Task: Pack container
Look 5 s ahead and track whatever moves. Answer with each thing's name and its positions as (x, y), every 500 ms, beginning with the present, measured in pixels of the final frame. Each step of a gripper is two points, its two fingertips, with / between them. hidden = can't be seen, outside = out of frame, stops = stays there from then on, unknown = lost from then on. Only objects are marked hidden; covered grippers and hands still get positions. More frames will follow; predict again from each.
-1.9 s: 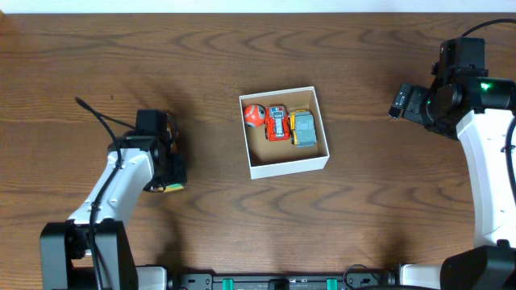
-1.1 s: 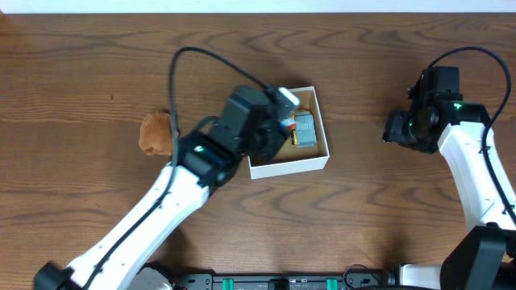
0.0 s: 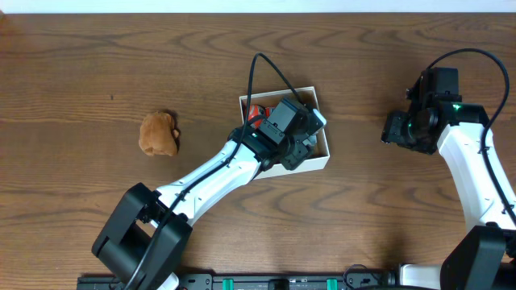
robot's left gripper: (291, 132)/(306, 151) (291, 130)/(307, 151) (250, 142)/(252, 143) (258, 147)/(259, 147) (273, 152)/(273, 153) (275, 153)/(275, 153) (285, 143)/(285, 144) (280, 155)/(281, 155) (278, 157)/(279, 157) (292, 153)/(293, 153) (298, 154)/(299, 154)
robot's right gripper: (384, 132)/(407, 139) (384, 132)/(407, 139) (391, 133)/(396, 134) (379, 137)/(382, 138) (359, 143)/(359, 143) (340, 139)/(340, 139) (330, 140)/(330, 140) (324, 141)/(324, 141) stops

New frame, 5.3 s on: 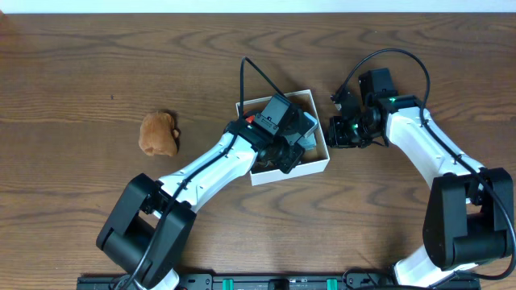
red ball with gray markings: (253, 123) hidden hidden hidden (250, 122) hidden hidden hidden hidden hidden (241, 134)
red toy fire truck: hidden hidden (277, 130) (274, 135) hidden hidden hidden hidden hidden hidden (265, 135)
robot's left gripper: (296, 154)/(297, 155) (277, 142)/(291, 154) (254, 145)/(263, 150) (269, 162)/(272, 164) (278, 158)/(279, 158) (284, 161)/(284, 161) (284, 159)/(285, 159) (280, 164)/(284, 166) (264, 155)/(278, 165) (233, 135)/(250, 145) (199, 130)/(199, 130)
robot's right gripper: (324, 141)/(324, 141) (324, 141)/(324, 141) (323, 140)/(324, 140) (323, 140)/(323, 140) (323, 140)/(324, 140) (325, 141)/(325, 141) (324, 140)/(325, 140) (323, 141)/(323, 141) (329, 142)/(330, 142) (332, 141)/(333, 141) (334, 140)/(334, 140)

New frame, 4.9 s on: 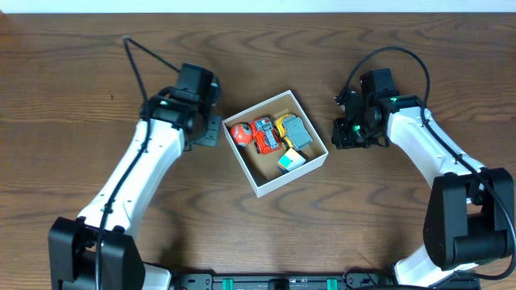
brown plush toy: hidden (159, 134) (159, 134) (159, 134) (159, 134) (159, 134) (159, 134) (159, 134) (161, 134) (164, 138) (230, 133)
red ball with gray markings: (241, 134) (241, 134) (249, 123) (255, 114) (256, 113) (256, 113) (256, 113) (256, 113) (256, 113) (256, 113) hidden
red toy fire truck: (265, 135) (265, 135) (271, 131) (275, 127) stops
yellow and gray toy truck: (293, 131) (293, 131) (298, 136) (301, 139) stops
robot's left gripper: (202, 130)/(203, 131) (212, 134)/(212, 134) (231, 113)/(232, 113) (239, 108)/(240, 108) (188, 112)/(207, 114) (130, 130)/(157, 126) (137, 138)/(165, 134) (143, 134)/(172, 129) (152, 133)/(175, 130) (163, 131)/(166, 131) (225, 120)/(227, 121)
robot's right gripper: (333, 141)/(334, 140) (332, 143)/(332, 143) (322, 153)/(323, 153) (317, 155)/(318, 155) (359, 130)/(369, 131) (377, 84)/(422, 87) (379, 87)/(424, 90) stops

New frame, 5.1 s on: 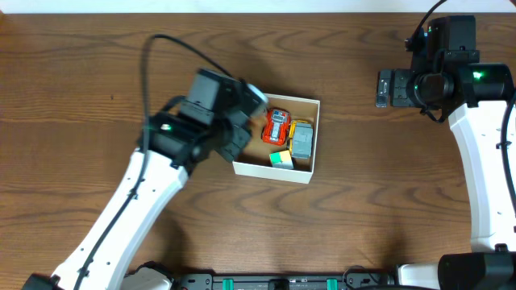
multicolored puzzle cube: (281, 160) (281, 160) (282, 166) (283, 170) (283, 170) (283, 170) (283, 170) hidden (283, 176) stops
brown plush toy: (246, 131) (268, 136) (267, 151) (266, 160) (264, 161) (263, 161) (261, 163) (259, 169) (257, 170) (258, 170) (261, 166)
white cardboard box: (277, 137) (277, 137) (275, 144) (274, 148) stops
red toy fire truck: (276, 126) (276, 126) (274, 132) (272, 135) (272, 135) (272, 135) (272, 135) hidden hidden hidden (272, 139)
yellow and gray toy truck: (301, 139) (301, 139) (299, 143) (298, 146) stops
robot's left gripper: (239, 127)/(241, 129) (256, 141)/(257, 143) (262, 159)/(263, 161) (261, 153)/(267, 177) (258, 148)/(268, 183) (263, 155)/(264, 160) (264, 162)/(265, 164) (284, 188)/(285, 189) (279, 184)/(279, 184) (273, 174)/(274, 175) (259, 177)/(260, 178)

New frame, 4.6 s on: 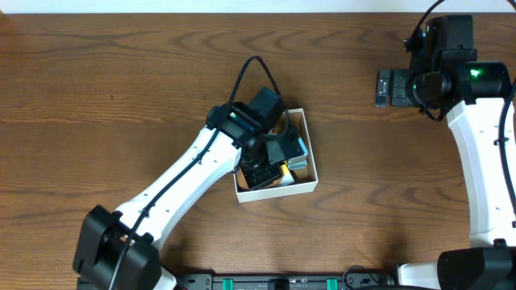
multicolored puzzle cube: (283, 176) (285, 172) (286, 168) (287, 165) stops
brown plush toy: (258, 170) (261, 165) (262, 162) (262, 159) stops
white cardboard box: (272, 155) (273, 151) (275, 148) (276, 145) stops
red toy fire truck: hidden (272, 139) (272, 136) (272, 134) (272, 131) stops
yellow and gray toy truck: (294, 150) (295, 147) (297, 144) (298, 141) stops
robot's left gripper: (270, 178)/(270, 179) (260, 179)/(260, 180) (262, 180)/(262, 180) (259, 167)/(259, 168) (263, 157)/(264, 158) (267, 165)/(268, 166) (263, 167)/(263, 168) (250, 136)/(251, 136) (170, 106)/(171, 106) (161, 106)/(162, 106) (161, 106)/(162, 106)
robot's right gripper: (379, 89)/(424, 91) (379, 89)/(424, 91) (379, 89)/(424, 91) (379, 89)/(424, 91) (378, 89)/(423, 91) (378, 89)/(423, 91) (378, 89)/(423, 91) (346, 93)/(346, 93) (306, 108)/(306, 108) (277, 131)/(277, 131) (276, 134)/(276, 134)

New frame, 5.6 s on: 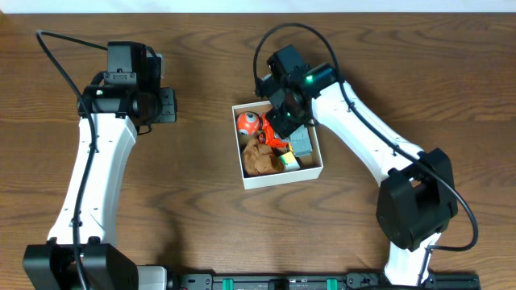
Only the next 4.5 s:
robot's left gripper: (161, 106)/(162, 106) (161, 106)/(162, 106) (161, 106)/(162, 106) (161, 106)/(162, 106) (161, 106)/(162, 106) (159, 106)/(164, 106) (141, 106)/(182, 105) (139, 94)/(181, 96) (135, 130)/(178, 128) (128, 151)/(172, 146)
robot's right gripper: (279, 124)/(279, 124) (287, 124)/(287, 124) (290, 128)/(290, 128) (286, 131)/(286, 131) (280, 137)/(280, 137) (281, 133)/(282, 132) (335, 58)/(377, 55) (399, 61)/(443, 71) (391, 106)/(436, 115) (389, 159)/(432, 169)

